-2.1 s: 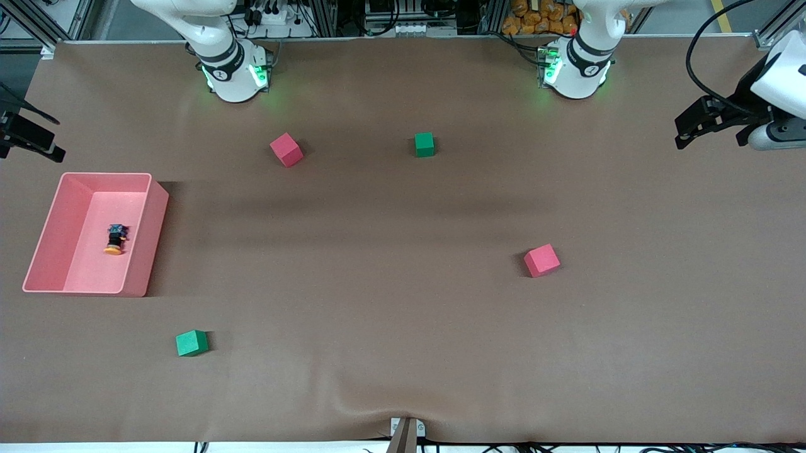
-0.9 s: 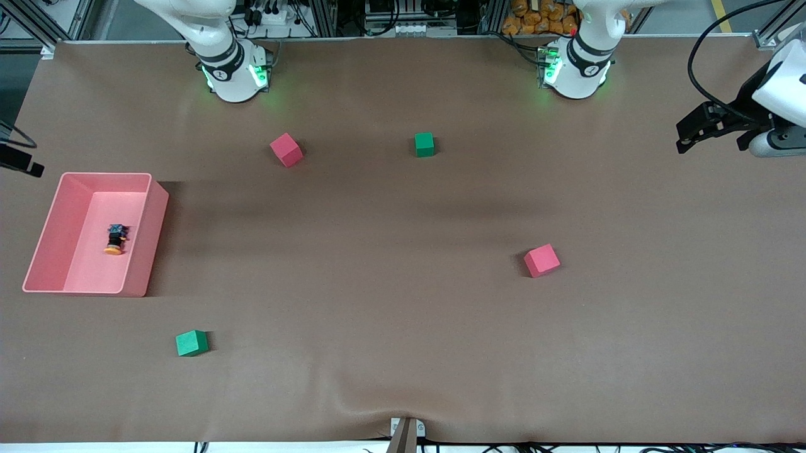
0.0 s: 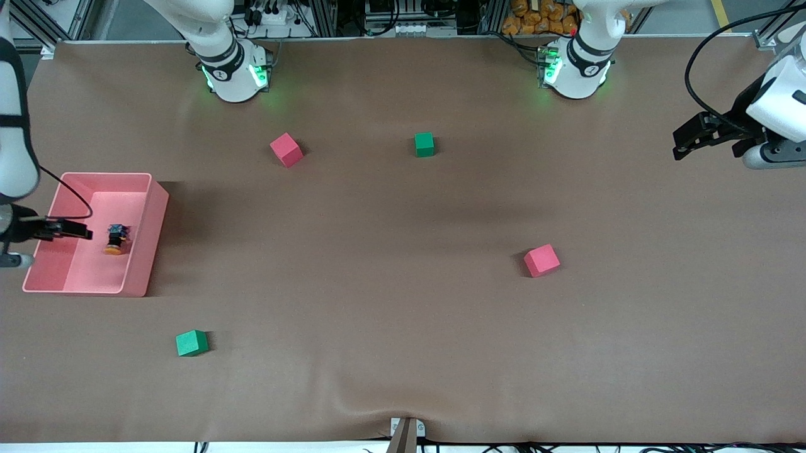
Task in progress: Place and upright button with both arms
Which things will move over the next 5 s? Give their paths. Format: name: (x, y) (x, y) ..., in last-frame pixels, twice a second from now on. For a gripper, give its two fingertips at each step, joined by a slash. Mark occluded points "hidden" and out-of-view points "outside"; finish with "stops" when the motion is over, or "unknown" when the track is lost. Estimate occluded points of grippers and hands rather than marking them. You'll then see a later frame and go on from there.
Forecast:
black push button with orange cap: (116, 239) (116, 239) (116, 239) (114, 239) (111, 239) (107, 239) (98, 239) (94, 238) (128, 242) (238, 253) (356, 261)
robot's left gripper: (677, 156)/(732, 152) (676, 157)/(730, 154) (671, 162)/(725, 159) (670, 163)/(724, 160) (669, 165)/(723, 162) (671, 165)/(725, 162) (676, 166)/(730, 163) (689, 167)/(744, 164) (691, 170)/(746, 167) (691, 179)/(745, 176) (701, 192)/(752, 187)
robot's right gripper: (52, 236)/(88, 235) (81, 253)/(113, 249) (87, 251)/(118, 247) (93, 246)/(119, 243) (104, 246)/(114, 245) (103, 246)/(114, 245) (92, 245)/(103, 244) (89, 245)/(100, 244) (105, 250)/(117, 249) (233, 264)/(246, 265) (354, 268)/(366, 268)

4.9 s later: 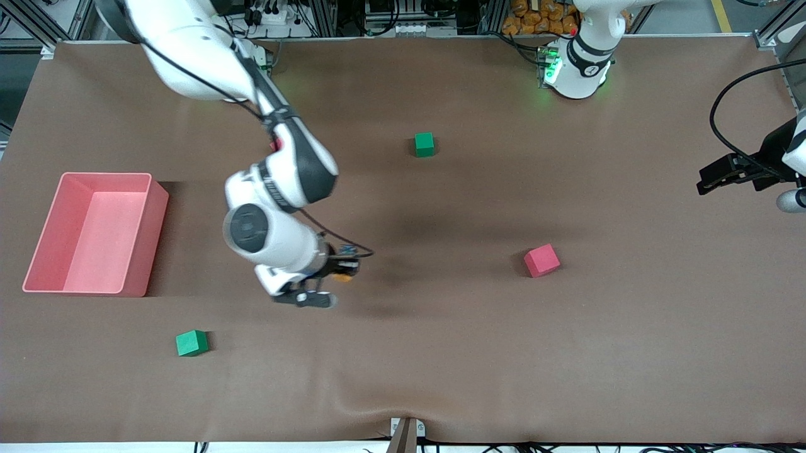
black push button with orange cap: (345, 263) (398, 254) (413, 247) (417, 242) (417, 242) (417, 242) hidden hidden hidden hidden hidden
robot's left gripper: (702, 191)/(754, 186) (683, 205)/(733, 202) (614, 221)/(657, 223) (558, 223)/(594, 226) (499, 229)/(534, 230) (461, 239)/(495, 240) (411, 238)/(441, 243) (399, 234)/(428, 239) (400, 228)/(426, 234) (403, 228)/(427, 234) (407, 229)/(424, 233)
robot's right gripper: (338, 270)/(350, 271) (391, 262)/(403, 262) (407, 252)/(418, 252) (409, 249)/(424, 249) (392, 255)/(426, 256) (320, 286)/(355, 297) (218, 303)/(254, 315) (139, 270)/(181, 281) (80, 223)/(125, 232) (63, 178)/(110, 186) (55, 160)/(102, 168)

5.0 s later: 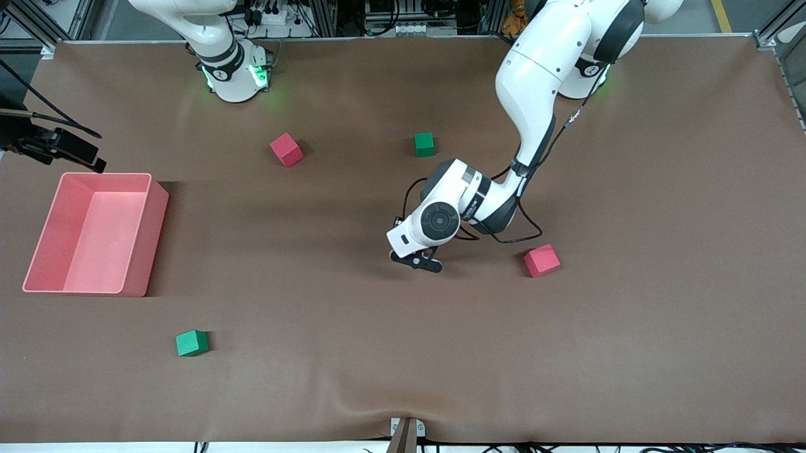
robot's left gripper: (407, 229)/(424, 233) (409, 229)/(423, 233) (404, 231)/(418, 233) (393, 235)/(410, 234) (380, 242)/(396, 239) (376, 245)/(391, 240) (382, 249)/(397, 246) (388, 253)/(403, 251) stops
robot's right gripper: (54, 160)/(102, 168) (62, 154)/(109, 161) (54, 152)/(103, 157) (40, 152)/(91, 157) stops

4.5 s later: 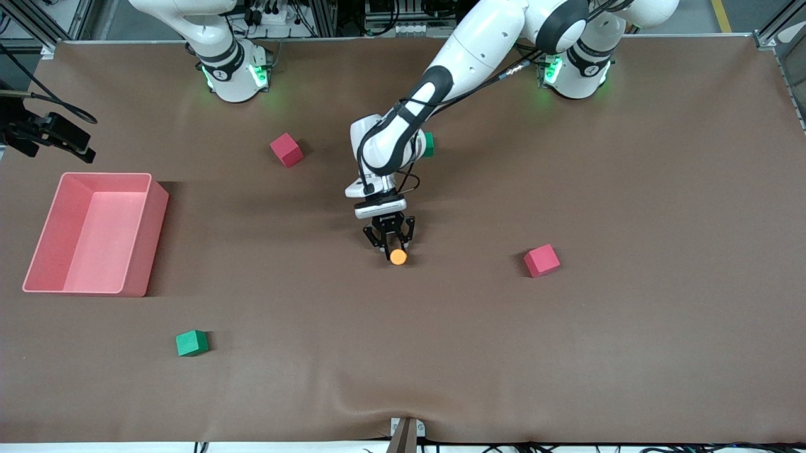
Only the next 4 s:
robot's left gripper: (389, 258)/(404, 256) (385, 256)/(405, 252) (366, 243)/(398, 236) (350, 205)/(383, 194) (390, 187)/(432, 173) (525, 172)/(578, 157) (642, 180)/(697, 166) (707, 155)/(764, 147) (701, 138)/(756, 130)

